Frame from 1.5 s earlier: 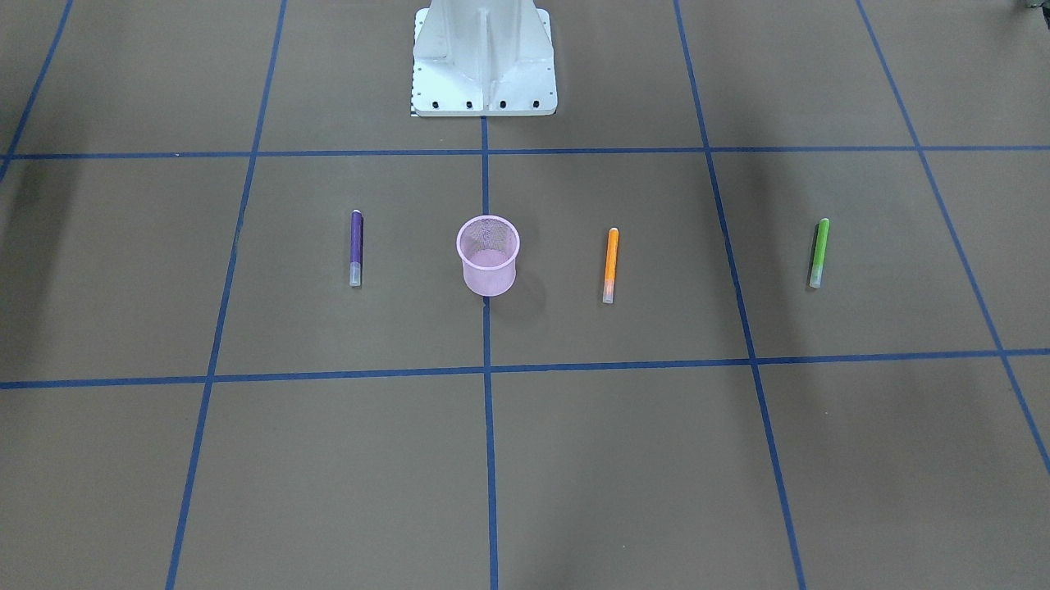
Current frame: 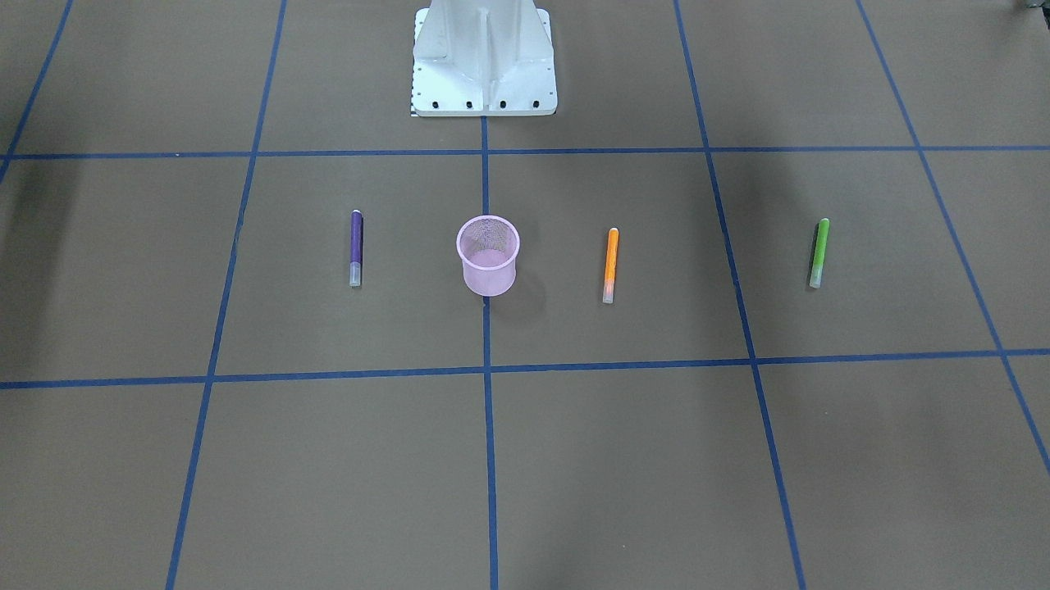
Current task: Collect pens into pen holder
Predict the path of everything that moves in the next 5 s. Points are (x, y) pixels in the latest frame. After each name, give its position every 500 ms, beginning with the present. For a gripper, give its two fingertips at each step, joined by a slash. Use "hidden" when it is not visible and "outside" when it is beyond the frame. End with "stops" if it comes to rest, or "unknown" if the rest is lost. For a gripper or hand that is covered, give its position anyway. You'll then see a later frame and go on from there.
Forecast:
robot's left gripper: outside outside/(1023, 243) (984, 271)/(919, 257) (898, 272)/(839, 257) (861, 268)/(805, 255) (849, 267)/(797, 254) (839, 266)/(801, 257) (835, 266)/(799, 256) (833, 265)/(801, 257) (831, 265)/(802, 258) (822, 263)/(809, 260)

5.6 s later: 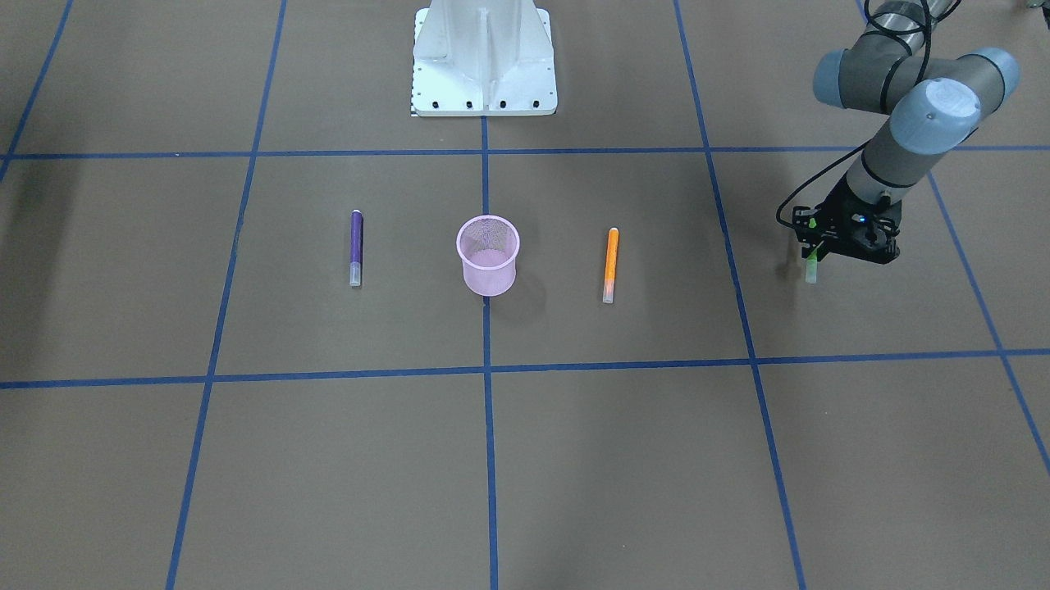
green pen: (814, 247) (813, 256) (810, 265) (787, 282) (772, 293) stops
robot's left gripper: (814, 258)/(804, 256) (825, 261)/(814, 258) (805, 279)/(794, 276) (780, 297)/(768, 294) (770, 307)/(758, 304) stops

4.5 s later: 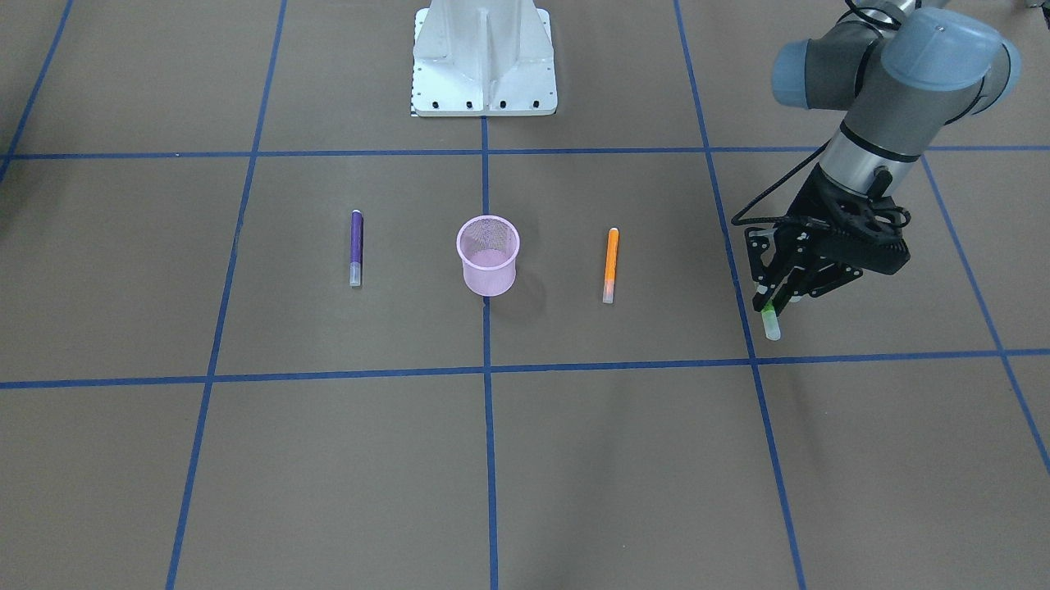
green pen: (768, 300) (768, 300) (768, 300) (749, 300) (716, 299) (677, 295) (597, 262) (530, 238) (514, 245) (502, 251) (496, 254)
robot's left gripper: (769, 313)/(757, 309) (769, 313)/(757, 309) (770, 312)/(758, 309) (769, 312)/(757, 309) (760, 321)/(747, 317) (676, 305)/(663, 299) (578, 259)/(567, 252) (520, 243)/(511, 235) (500, 253)/(491, 245) (502, 259)/(491, 250) (498, 255)/(480, 238)

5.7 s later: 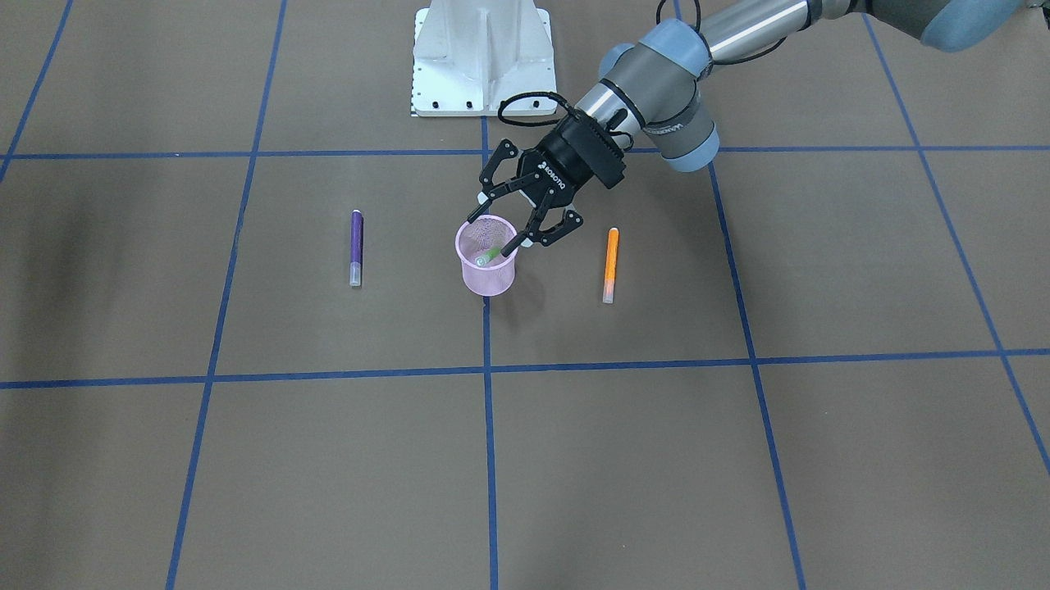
yellow pen: hidden hidden hidden (179, 326) (224, 315) (269, 305) (289, 299) stops
robot's left gripper: (498, 254)/(470, 227) (550, 254)/(508, 229) (595, 238)/(552, 224) (623, 251)/(581, 241) (635, 271)/(594, 264) (633, 286)/(594, 280) (628, 293)/(590, 287) (625, 290)/(591, 285) stops
robot's right gripper: outside outside (40, 352)/(24, 360) (189, 331)/(176, 340) (275, 310)/(263, 319) (298, 302)/(287, 312) stops

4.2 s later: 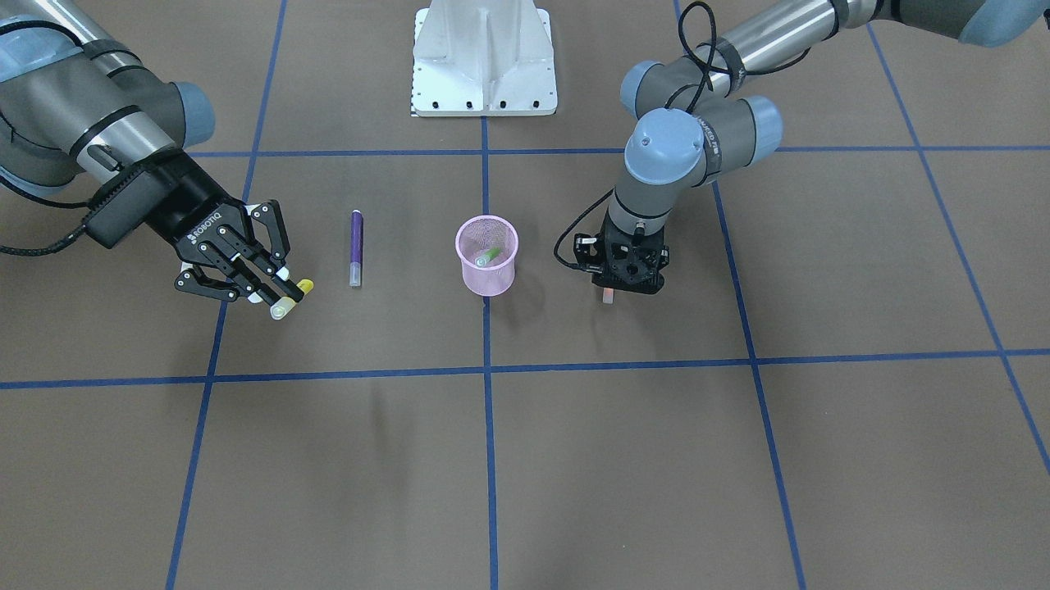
orange pen: (610, 265) (609, 265) (608, 264) (610, 263) (620, 259) (630, 256) (638, 256) (643, 260) (643, 261) (642, 259) (632, 264)
yellow pen: (290, 298) (290, 298) (290, 298) (304, 293) (352, 274) (399, 256) (443, 242) (483, 232) (488, 240) (492, 252) (493, 257)
robot's left gripper: (621, 284)/(594, 280) (620, 284)/(596, 280) (618, 284)/(596, 280) (609, 279)/(599, 277) (608, 264)/(598, 262) (634, 268)/(623, 266) (645, 275)/(632, 272) (648, 278)/(636, 275) (648, 278)/(637, 276) (647, 277)/(635, 275) (638, 279)/(625, 275)
robot's right gripper: (302, 301)/(291, 311) (302, 301)/(291, 311) (302, 301)/(291, 310) (301, 301)/(290, 310) (309, 293)/(298, 303) (391, 262)/(381, 272) (479, 223)/(469, 233) (496, 229)/(487, 238) (497, 238)/(488, 247) (504, 229)/(482, 252) (507, 202)/(459, 249)

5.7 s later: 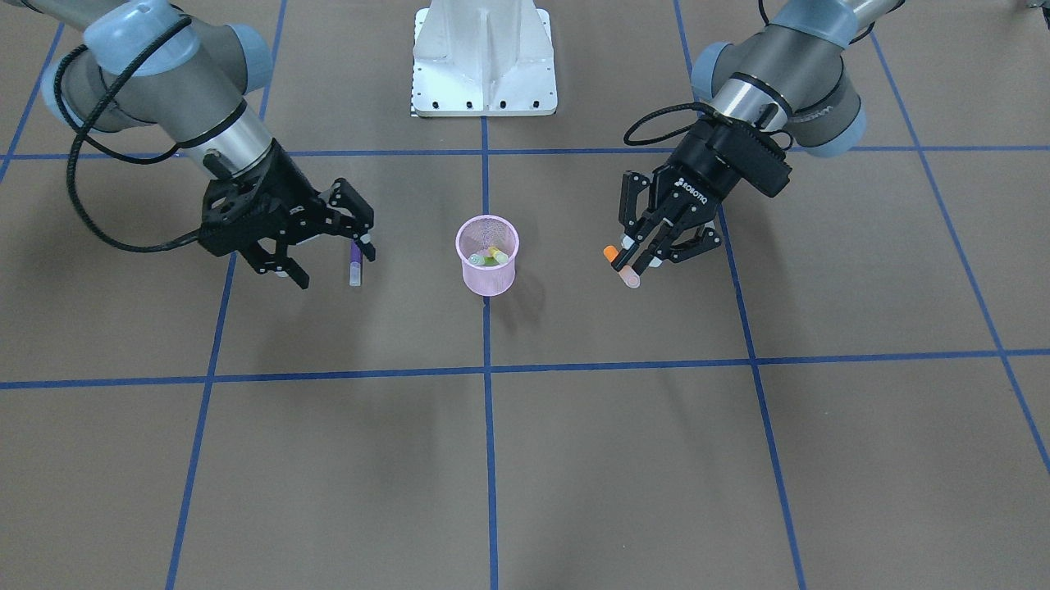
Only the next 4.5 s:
orange pen: (622, 267) (575, 231) (521, 222) (506, 227) (498, 234) (494, 239) stops
robot's left gripper: (625, 279)/(614, 271) (578, 242)/(569, 232) (520, 231)/(512, 221) (491, 237)/(483, 227) (493, 245)/(485, 236) (497, 250)/(488, 240) stops
robot's right gripper: (372, 258)/(311, 284) (306, 278)/(240, 284) (321, 274)/(258, 276) (347, 276)/(287, 275) (368, 267)/(309, 266) (377, 259)/(319, 259) (378, 259)/(321, 259) (373, 264)/(319, 264) (371, 264)/(327, 263) (369, 265)/(330, 264)

